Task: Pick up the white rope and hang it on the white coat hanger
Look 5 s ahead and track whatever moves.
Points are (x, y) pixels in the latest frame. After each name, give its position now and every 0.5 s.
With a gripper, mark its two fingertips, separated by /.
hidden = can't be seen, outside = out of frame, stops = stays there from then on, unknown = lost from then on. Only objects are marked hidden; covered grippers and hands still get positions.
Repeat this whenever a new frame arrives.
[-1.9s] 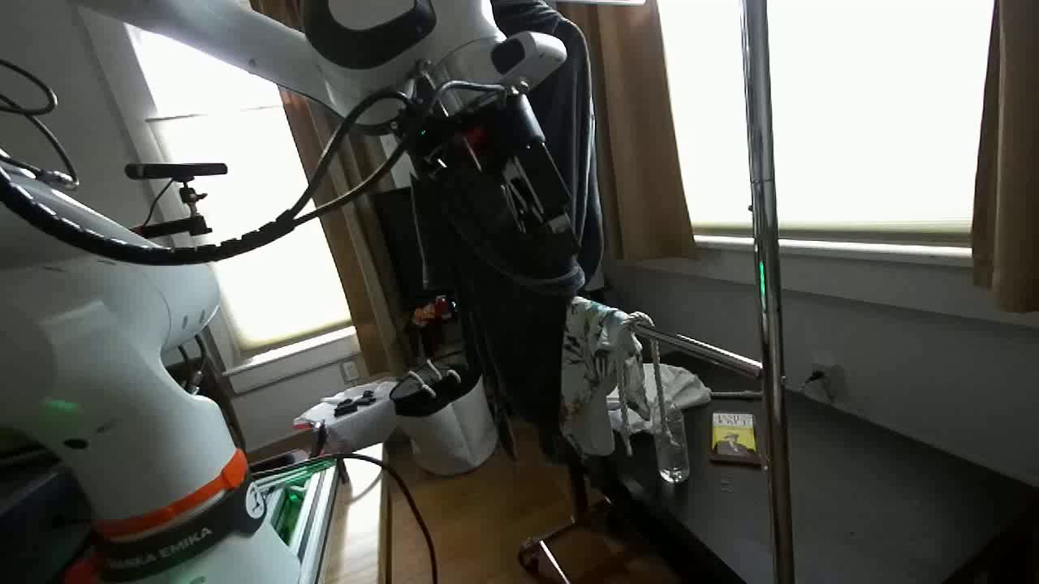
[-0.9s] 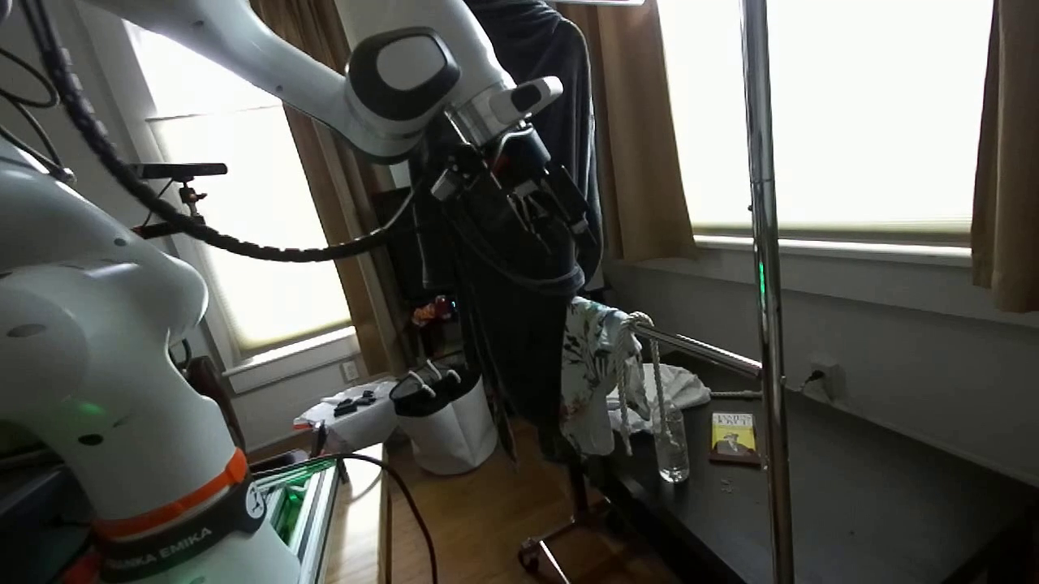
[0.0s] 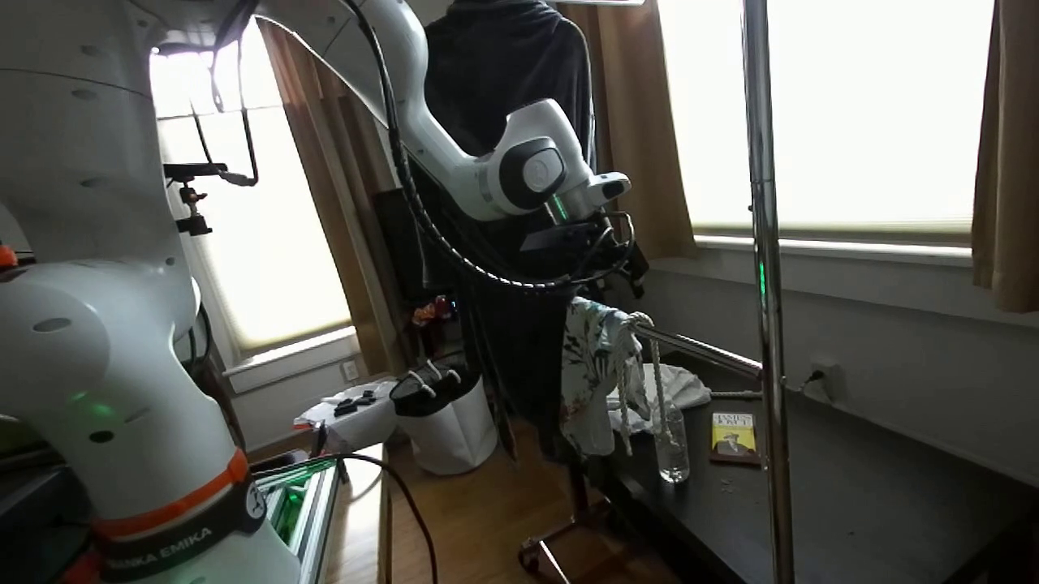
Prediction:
white rope: (640, 373) (640, 373) (640, 373) (644, 369) (671, 326) (653, 241) (630, 152) (626, 83) (618, 28) (599, 9) (588, 6)
gripper: (640, 295)/(600, 297) (641, 302)/(606, 301) (636, 321)/(624, 319) (634, 319)/(629, 318) (665, 284)/(660, 284) (634, 191)/(630, 192) (598, 85)/(593, 89) outside/(576, 4) outside outside outside

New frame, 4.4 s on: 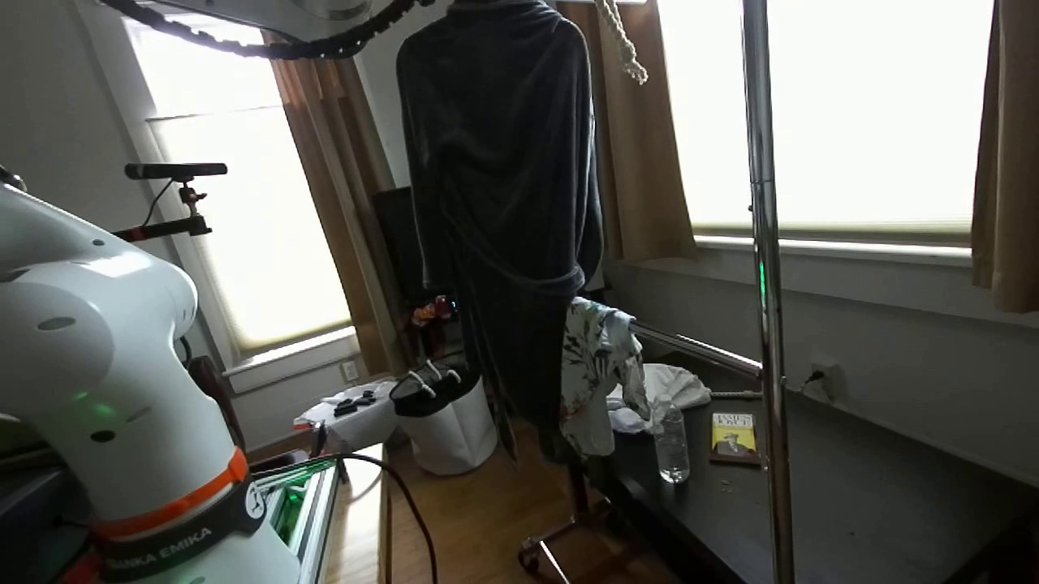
white rope: (601, 10) (590, 7) (580, 4) (570, 2) hidden (566, 1) (562, 3) (562, 2) hidden hidden hidden
white coat hanger: (576, 0) (576, 0) (576, 0) (576, 0) (576, 0) (573, 0) (556, 0) (543, 0) stops

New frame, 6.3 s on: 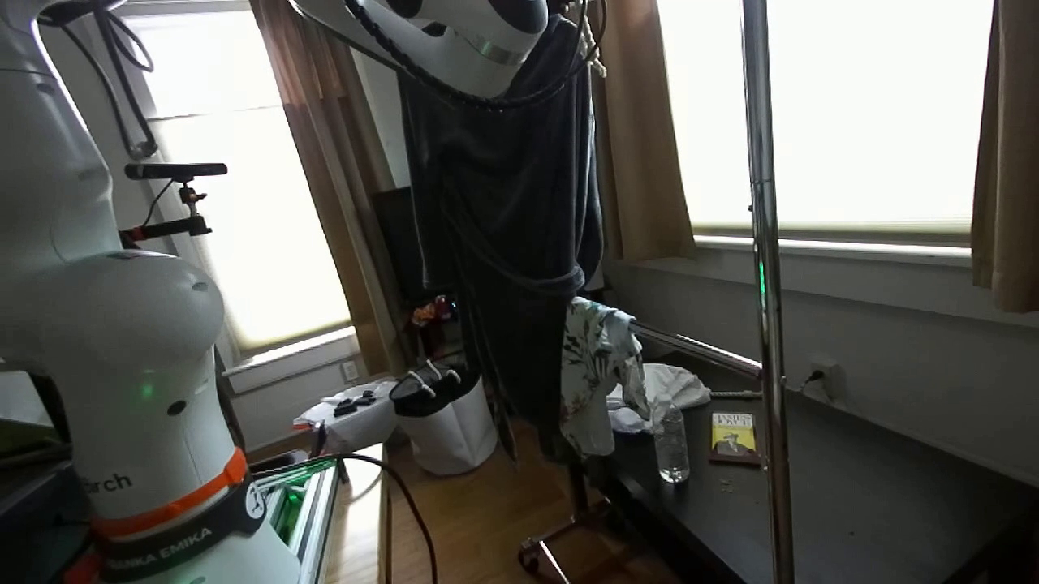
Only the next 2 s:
white rope: (584, 16) (595, 52) (598, 68) stops
gripper: outside outside outside outside (574, 32)/(538, 51)

